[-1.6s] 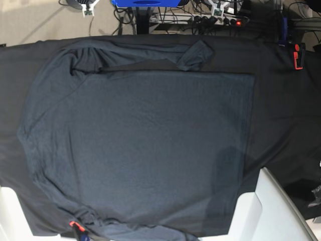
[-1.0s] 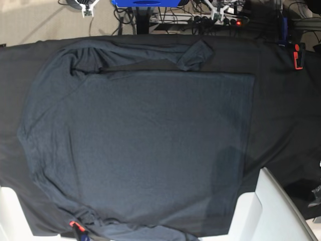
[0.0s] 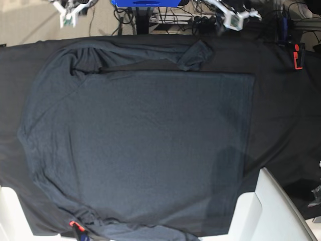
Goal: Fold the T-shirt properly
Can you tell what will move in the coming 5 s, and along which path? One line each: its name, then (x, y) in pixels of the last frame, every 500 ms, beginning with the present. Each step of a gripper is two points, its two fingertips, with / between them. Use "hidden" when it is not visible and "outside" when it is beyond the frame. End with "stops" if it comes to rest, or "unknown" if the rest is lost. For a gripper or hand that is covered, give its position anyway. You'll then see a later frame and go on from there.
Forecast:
dark blue long-sleeved T-shirt: (136, 143) (136, 143) (136, 143) (136, 143) (136, 143) (136, 143) (136, 144) (137, 146) (137, 148) stops
robot's left gripper: (222, 37)/(222, 37) (219, 58)/(204, 55) (199, 65)/(198, 65) (195, 70)/(194, 70) (200, 75)/(198, 74) (200, 75)/(198, 74) (194, 77)/(193, 77) (199, 120)/(197, 119) (201, 142)/(200, 142) (203, 154)/(201, 154) (192, 177)/(190, 177)
robot's right gripper: (83, 18)/(78, 18) (108, 33)/(79, 39) (75, 62)/(48, 62) (44, 70)/(34, 66) (50, 67)/(36, 62) (51, 70)/(48, 69) (46, 69)/(46, 69) (37, 94)/(36, 93) (43, 100)/(42, 100) (51, 108)/(50, 108) (47, 109)/(46, 109)

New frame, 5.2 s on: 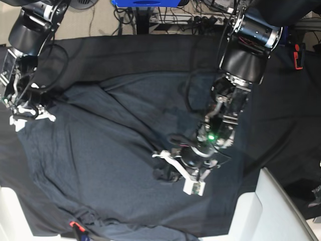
robot's left gripper: (175, 181)/(174, 180) (180, 178)/(179, 178) (199, 187)/(182, 186) (251, 152)/(235, 151) (257, 81)/(257, 81) (254, 63)/(244, 66) (255, 61)/(244, 64) (256, 64)/(246, 68) (257, 64)/(249, 69) stops
robot's right gripper: (46, 109)/(46, 108) (47, 107)/(46, 106) (55, 117)/(44, 109) (38, 122)/(25, 115) (48, 88)/(38, 79) (47, 105)/(38, 96) (39, 104)/(32, 94) (37, 98)/(37, 97) (40, 99)/(37, 94) (39, 104)/(35, 95) (35, 102)/(35, 101)

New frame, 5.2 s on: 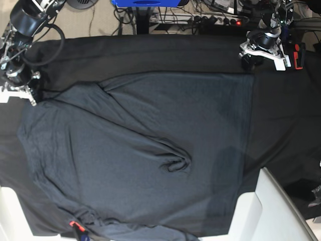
dark blue long-sleeved T-shirt: (138, 150) (138, 150) (138, 150) (138, 149) (137, 149) (138, 142) (138, 134) (139, 140) (139, 146) stops
robot's left gripper: (257, 64)/(249, 69) (261, 71)/(246, 81) (245, 85)/(231, 94) (238, 90)/(238, 90) (241, 85)/(241, 86) (255, 86)/(254, 86) (253, 67)/(253, 67) (251, 79)/(250, 80) (249, 98)/(249, 99) (249, 104)/(248, 104) (242, 111)/(242, 112)
robot's right gripper: (35, 101)/(35, 101) (35, 101)/(35, 101) (35, 101)/(35, 100) (36, 101)/(35, 100) (28, 101)/(27, 100) (24, 94)/(23, 94) (25, 76)/(25, 76) (33, 98)/(33, 98) (30, 109)/(30, 109) (30, 114)/(30, 113) (30, 117)/(30, 117)

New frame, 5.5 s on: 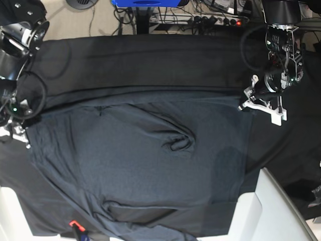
robot's left gripper: (245, 110)/(245, 110) (246, 119)/(245, 119) (255, 121)/(241, 132) (289, 91)/(275, 102) (279, 70)/(264, 77) (277, 67)/(262, 75) (282, 64)/(269, 74) (279, 74)/(267, 85) (261, 96)/(250, 108) (258, 101)/(247, 110) (252, 101)/(252, 101)
robot's right gripper: (35, 122)/(35, 121) (35, 118)/(35, 118) (27, 137)/(23, 121) (18, 110)/(16, 99) (27, 105)/(28, 91) (23, 113)/(24, 99) (29, 106)/(30, 103) stops

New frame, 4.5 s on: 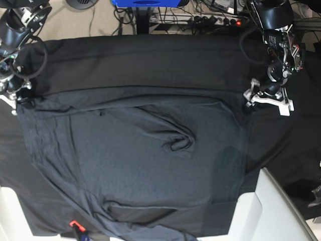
dark blue long-sleeved T-shirt: (140, 149) (140, 149) (139, 145) (139, 135) (139, 123) (139, 117) (139, 112) stops
robot's left gripper: (258, 101)/(247, 110) (252, 101)/(252, 101) (261, 93)/(261, 93) (266, 85)/(266, 85) (265, 67)/(264, 68) (267, 63)/(266, 63) (267, 57)/(267, 58) (267, 58)/(267, 59) (282, 58)/(262, 70) (314, 77)/(297, 91) (296, 90)/(275, 100)
robot's right gripper: (29, 104)/(29, 104) (29, 104)/(29, 104) (20, 105)/(20, 104) (21, 97)/(21, 96) (23, 76)/(23, 76) (21, 71)/(21, 70) (20, 60)/(20, 59) (20, 61)/(20, 57) (16, 65)/(16, 53) outside (27, 134)/(19, 126)

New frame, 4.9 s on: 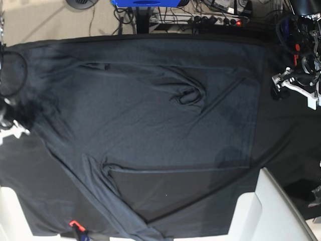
robot's left gripper: (297, 90)/(276, 100) (295, 93)/(274, 103) (293, 94)/(272, 104) (291, 92)/(270, 102) (291, 92)/(270, 102) (291, 91)/(270, 101) (291, 90)/(270, 99) (291, 90)/(270, 99) (292, 92)/(271, 101) (285, 113)/(262, 121) (267, 139)/(244, 147)
robot's right gripper: (28, 134)/(19, 126) (31, 132)/(22, 125) (39, 129)/(31, 124) (30, 129)/(29, 128) (47, 117)/(46, 116) (47, 98)/(45, 97) (55, 139)/(44, 129) (66, 130)/(54, 122) (61, 128)/(60, 128) (62, 142)/(61, 141) (59, 142)/(58, 142)

